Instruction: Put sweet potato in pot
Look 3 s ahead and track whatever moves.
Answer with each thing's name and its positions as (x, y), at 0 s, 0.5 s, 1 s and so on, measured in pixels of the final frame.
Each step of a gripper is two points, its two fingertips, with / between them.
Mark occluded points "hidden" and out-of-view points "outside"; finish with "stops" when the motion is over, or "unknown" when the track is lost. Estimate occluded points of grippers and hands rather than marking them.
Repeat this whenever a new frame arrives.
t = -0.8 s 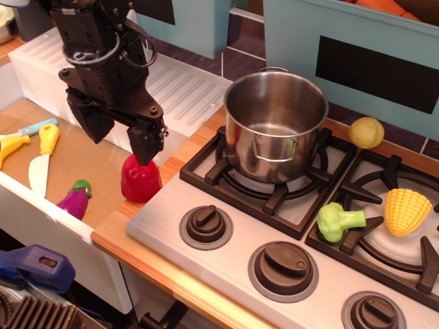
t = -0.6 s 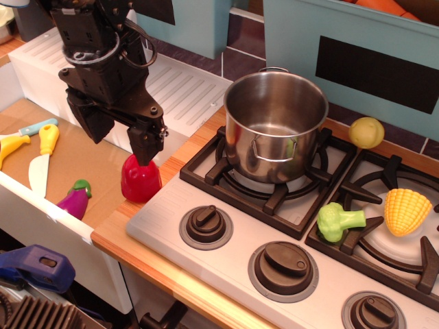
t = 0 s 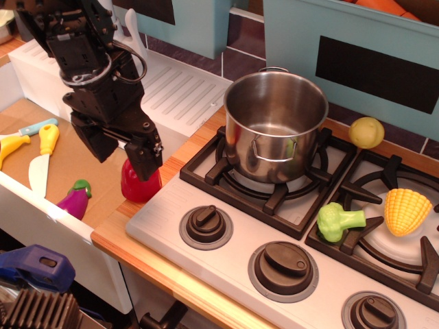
red toy sweet potato: (141, 179) (140, 179) (139, 179) (138, 179) (136, 144) (180, 87) (247, 62)
black robot gripper: (102, 162)/(144, 180) (116, 169)/(156, 185) (116, 176)/(154, 191) (117, 184)/(151, 197) (113, 148)/(152, 164) (155, 89)/(198, 109) (221, 63)/(269, 86)

